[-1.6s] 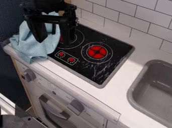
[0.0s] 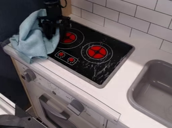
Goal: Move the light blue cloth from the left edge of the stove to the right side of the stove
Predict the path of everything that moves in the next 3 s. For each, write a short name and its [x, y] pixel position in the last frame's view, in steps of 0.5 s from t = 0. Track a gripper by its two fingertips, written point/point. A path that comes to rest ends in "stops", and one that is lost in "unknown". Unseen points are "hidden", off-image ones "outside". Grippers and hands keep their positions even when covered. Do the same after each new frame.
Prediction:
light blue cloth: [37, 38] [38, 38] [51, 39] [76, 46] [96, 56] [96, 58] [98, 60]
black robot gripper: [49, 39]/[62, 40] [52, 41]/[60, 42] [66, 40]/[71, 41] [92, 46]/[97, 47] [115, 60]/[120, 62] [113, 62]/[123, 64] [101, 59]/[124, 62]

